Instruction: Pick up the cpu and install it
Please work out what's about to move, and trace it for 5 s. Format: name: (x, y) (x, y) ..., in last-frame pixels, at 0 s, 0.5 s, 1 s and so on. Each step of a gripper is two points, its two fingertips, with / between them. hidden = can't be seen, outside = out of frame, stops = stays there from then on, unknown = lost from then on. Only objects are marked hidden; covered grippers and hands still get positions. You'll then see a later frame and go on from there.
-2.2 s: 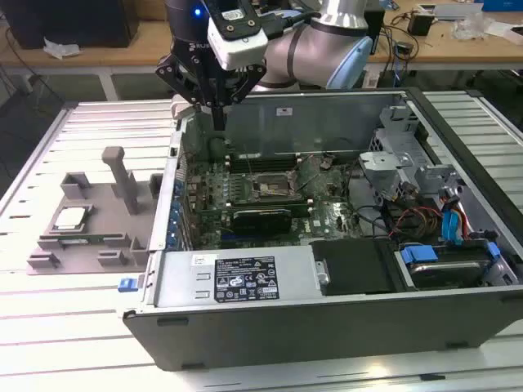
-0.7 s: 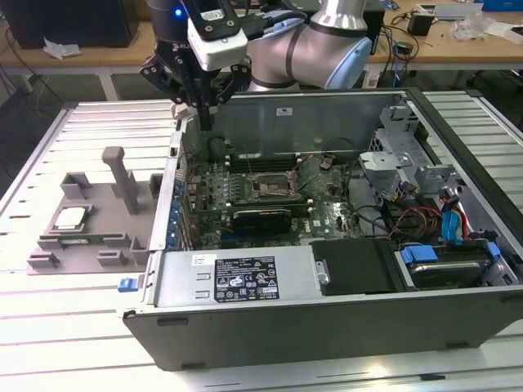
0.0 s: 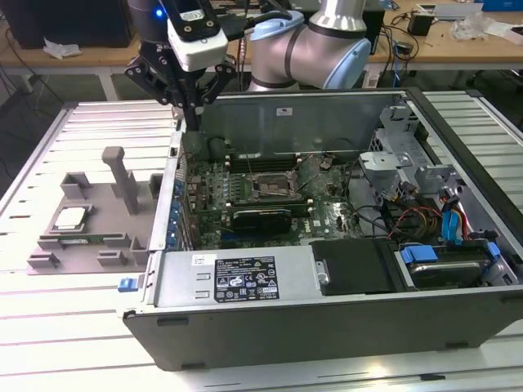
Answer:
gripper: (196, 134)/(196, 134) (191, 134)/(190, 134) (182, 135)/(181, 135) (167, 136)/(166, 136) (153, 136)/(152, 136) (140, 137)/(140, 137) (126, 137)/(126, 137) (115, 138)/(115, 138) (102, 139)/(101, 139) (83, 146)/(82, 146) (65, 152)/(65, 152)

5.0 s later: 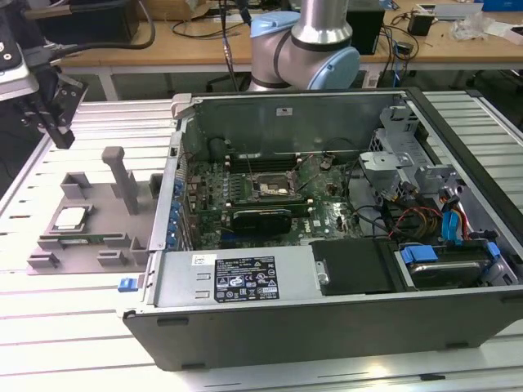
gripper: (65, 152)/(65, 152) (63, 151)/(63, 151) (66, 152)/(66, 152) (65, 160)/(65, 160) (61, 163)/(61, 163) (61, 163)/(61, 163) (61, 163)/(60, 163) (61, 163)/(60, 163) (54, 164)/(54, 164) (50, 167)/(50, 167) (48, 169)/(48, 169)

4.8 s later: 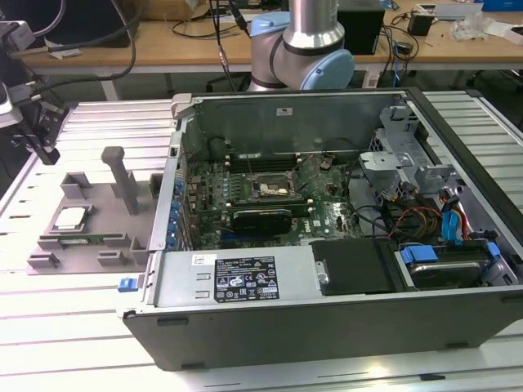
gripper: (49, 168)/(48, 168) (48, 171)/(48, 171) (49, 178)/(48, 178) (50, 187)/(50, 187) (52, 197)/(52, 197) (55, 204)/(55, 204) (58, 209)/(58, 209) (60, 212)/(60, 212) (62, 215)/(61, 215) (62, 216)/(61, 216) (72, 214)/(50, 216)

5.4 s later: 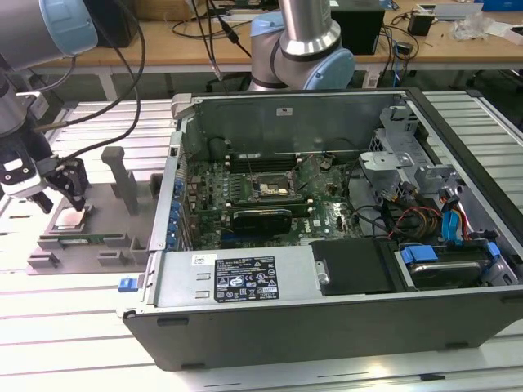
gripper: (76, 214)/(46, 216) (77, 217)/(47, 219) (80, 220)/(51, 223) stops

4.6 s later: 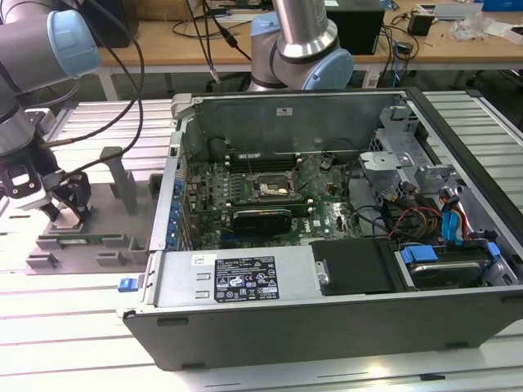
silver square CPU: (69, 217) (68, 215) (67, 214) (67, 214) (67, 214) (64, 210) (61, 204) (57, 198) (52, 192) (45, 182) (37, 170)
gripper: (78, 223)/(53, 224) (77, 221)/(52, 222) (77, 221)/(52, 222) (77, 221)/(52, 222) (77, 221)/(52, 222) (76, 219)/(51, 221) (72, 212)/(46, 213) (68, 205)/(41, 207) (65, 199)/(37, 201) (59, 189)/(30, 191) (51, 176)/(22, 178)

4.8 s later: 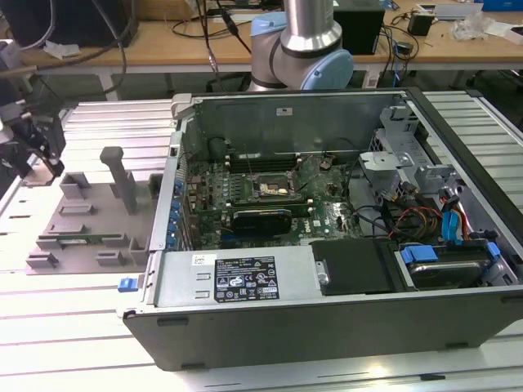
silver square CPU: (40, 175) (32, 164) (23, 149) (13, 134) (6, 121) (2, 107) (0, 93) (0, 92) (5, 93) (16, 93) (37, 92)
gripper: (55, 182)/(26, 184) (48, 170)/(18, 171) (40, 156)/(9, 158) (32, 142)/outside (24, 127)/outside (16, 114)/outside (8, 101)/outside (9, 100)/outside (22, 100)/outside (38, 99)/(2, 101) (54, 99)/(18, 100)

